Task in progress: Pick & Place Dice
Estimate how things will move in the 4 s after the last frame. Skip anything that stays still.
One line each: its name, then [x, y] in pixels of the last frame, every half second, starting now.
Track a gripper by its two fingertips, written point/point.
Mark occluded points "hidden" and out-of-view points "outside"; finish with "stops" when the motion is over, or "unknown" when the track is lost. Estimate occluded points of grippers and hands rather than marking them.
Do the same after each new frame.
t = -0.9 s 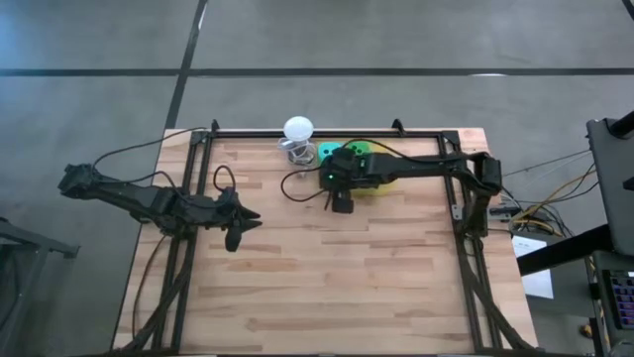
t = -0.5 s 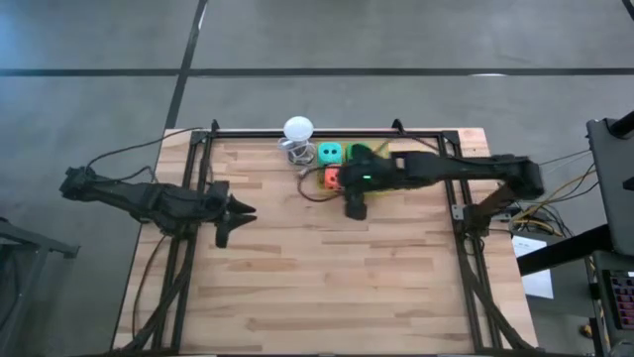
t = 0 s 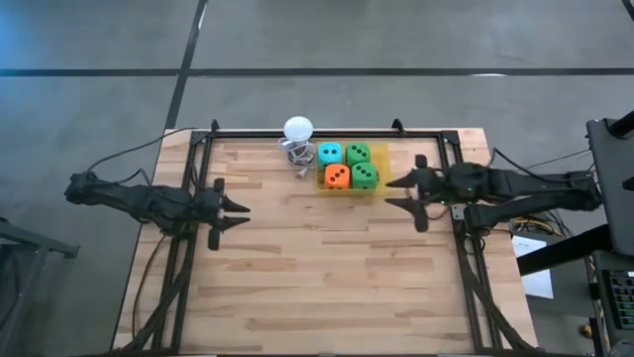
robot's left gripper: [250, 211]/[250, 219] [258, 221]/[257, 229] stops
robot's right gripper: [383, 200]/[384, 186] [392, 217]/[391, 204] [394, 226]/[392, 214] [397, 229]/[394, 218] stops

